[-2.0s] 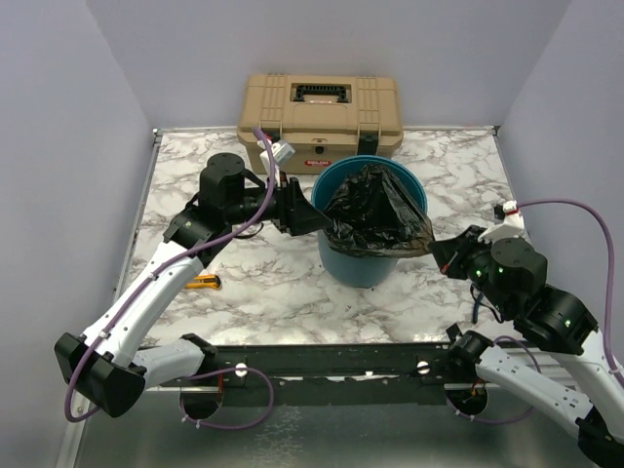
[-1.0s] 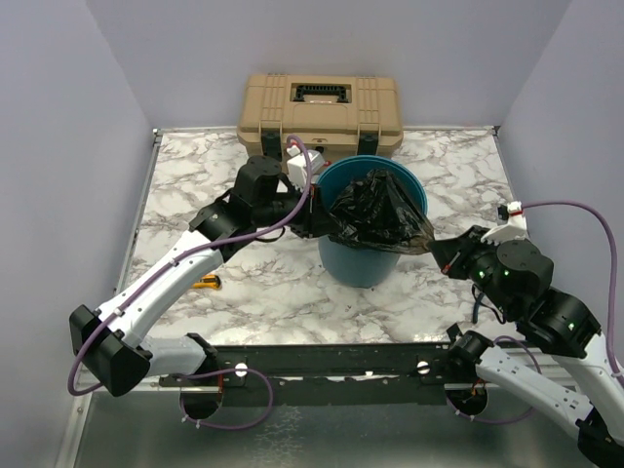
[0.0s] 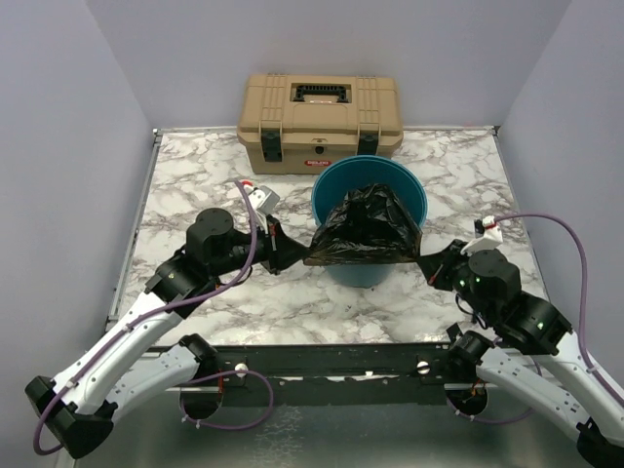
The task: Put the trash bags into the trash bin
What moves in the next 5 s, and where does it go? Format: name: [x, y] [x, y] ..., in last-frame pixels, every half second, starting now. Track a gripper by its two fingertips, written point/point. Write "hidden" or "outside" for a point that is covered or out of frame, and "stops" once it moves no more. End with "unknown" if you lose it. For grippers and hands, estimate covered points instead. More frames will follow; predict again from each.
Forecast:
robot's left gripper: [311, 250]/[311, 250] [306, 227]/[306, 227] [286, 224]/[315, 232] [289, 213]/[317, 230] [302, 225]/[316, 235] [310, 228]/[316, 233] [306, 225]/[318, 233] [297, 218]/[323, 235] [315, 185]/[340, 209] [341, 199]/[346, 207] [328, 182]/[331, 184]
robot's right gripper: [419, 257]/[419, 257] [431, 241]/[431, 241] [440, 218]/[455, 221] [380, 212]/[406, 206] [388, 198]/[402, 194] [384, 206]/[391, 202] [382, 211]/[382, 211] [389, 209]/[389, 209] [398, 210]/[398, 210] [402, 208]/[402, 208] [427, 190]/[427, 190]

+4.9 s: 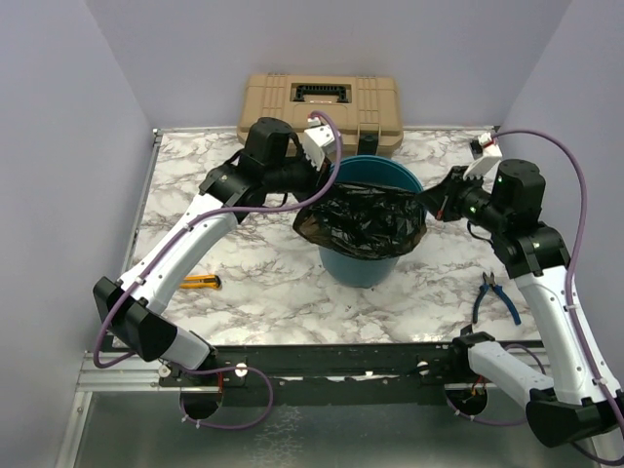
black trash bag: [362, 220] [359, 217] [358, 215] [359, 214] [363, 209] [366, 210] [366, 208] [364, 206] [364, 204] [368, 205] [371, 207]
robot's left gripper: [335, 191]/[336, 192] [326, 177]/[328, 178] [331, 181]/[331, 181] [329, 181]/[329, 181] [314, 176]/[318, 180] [308, 177]/[324, 192] [317, 190]/[317, 190] [309, 185]/[309, 185] [315, 182]/[315, 182] [322, 177]/[322, 177] [320, 170]/[328, 181]
robot's right gripper: [418, 195]/[418, 195] [422, 181]/[431, 181] [384, 187]/[400, 178] [390, 189]/[390, 189] [420, 176]/[420, 176] [424, 176]/[424, 176] [432, 175]/[432, 175] [454, 175]/[454, 175] [400, 168]/[425, 157] [377, 184]/[388, 158] [367, 188]/[367, 188]

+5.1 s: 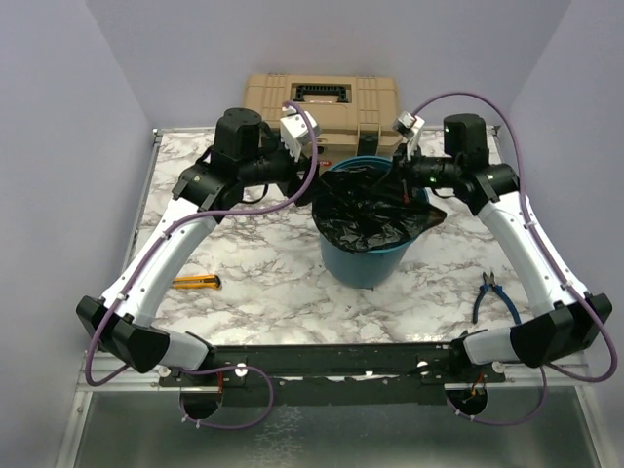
black trash bag: [371, 208] [380, 209] [379, 205] [377, 201] [371, 199] [369, 198] [369, 190] [366, 186] stops
robot's left gripper: [315, 167]/[330, 188] [321, 185]/[329, 197] [321, 189]/[321, 189] [302, 184]/[302, 184] [277, 182]/[277, 182] [279, 183]/[279, 183] [294, 167]/[294, 167] [275, 173]/[275, 173] [272, 169]/[272, 169] [272, 188]/[272, 188] [275, 156]/[275, 156]
robot's right gripper: [371, 189]/[371, 189] [383, 180]/[383, 180] [417, 165]/[417, 165] [443, 170]/[443, 170] [465, 182]/[465, 182] [465, 183]/[465, 183] [442, 176]/[442, 176] [446, 181]/[446, 181] [449, 182]/[449, 182] [447, 195]/[447, 195] [447, 174]/[447, 174]

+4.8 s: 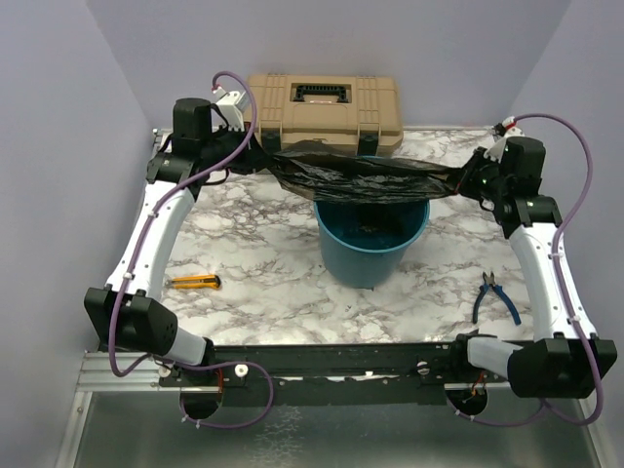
robot's left gripper: [273, 160]/[273, 160] [287, 140]/[287, 140] [280, 131]/[280, 131] [287, 143]/[287, 143] [294, 150]/[294, 150] [284, 191]/[284, 191] [269, 189]/[288, 187] [258, 179]/[282, 180] [279, 190]/[297, 178] [294, 192]/[312, 178] [296, 193]/[314, 179]
robot's right gripper: [450, 178]/[450, 178] [446, 170]/[446, 170] [487, 159]/[487, 159] [471, 168]/[471, 168] [447, 164]/[447, 164] [437, 191]/[437, 191] [442, 185]/[462, 191] [439, 189]/[453, 198] [432, 184]/[440, 198] [428, 180]/[431, 192] [428, 187]/[428, 187]

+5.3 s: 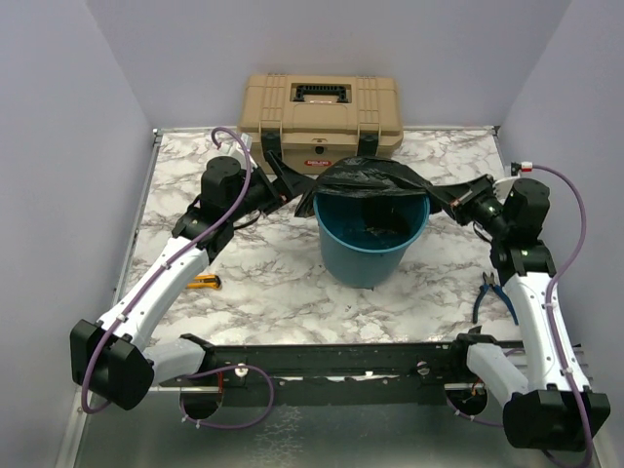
black trash bag: [369, 186] [372, 189] [374, 193] [374, 196] [375, 197] [377, 197] [377, 199] [375, 203] [375, 203] [373, 206] [372, 209]
robot's left gripper: [296, 193]/[315, 181] [298, 197]/[316, 187] [304, 207]/[320, 197] [308, 222]/[323, 210] [311, 211]/[323, 198] [317, 203]/[317, 202] [319, 207]/[320, 207] [316, 219]/[320, 217] [313, 214]/[313, 214] [322, 232]/[322, 232] [319, 242]/[319, 242]
robot's right gripper: [430, 189]/[430, 189] [431, 211]/[431, 211] [429, 227]/[429, 227] [427, 236]/[427, 236] [426, 242]/[426, 242] [425, 243]/[425, 243] [425, 244]/[425, 244] [426, 247]/[426, 247] [426, 247]/[426, 247] [434, 255]/[434, 255] [423, 247]/[429, 259]

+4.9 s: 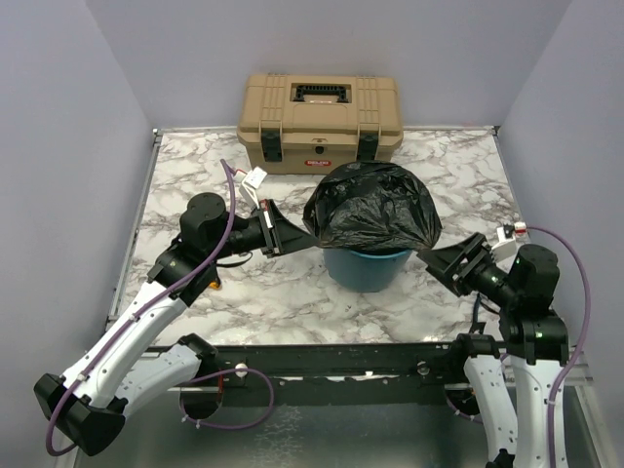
black trash bag: [372, 209] [371, 211] [371, 211] [373, 214] [374, 217] [375, 220] [377, 223] [378, 227] [382, 233] [398, 222] [398, 222]
teal trash bin: [372, 226] [372, 226] [372, 226] [372, 226] [372, 226] [372, 226] hidden hidden hidden [393, 223] [393, 223]
robot's left gripper: [319, 241]/[319, 241] [320, 245]/[320, 245] [320, 248]/[320, 248] [316, 253]/[316, 253] [307, 277]/[307, 277] [304, 263]/[316, 261] [314, 240]/[325, 232] [323, 222]/[326, 220] [324, 219]/[325, 219] [324, 219]/[333, 216] [333, 234]/[344, 232]
robot's right gripper: [420, 252]/[427, 265] [424, 240]/[427, 252] [428, 235]/[428, 235] [437, 237]/[437, 237] [427, 266]/[427, 266] [419, 282]/[419, 282] [434, 260]/[448, 272] [441, 217]/[451, 221] [419, 195]/[420, 195] [407, 194]/[408, 194] [392, 209]/[392, 209]

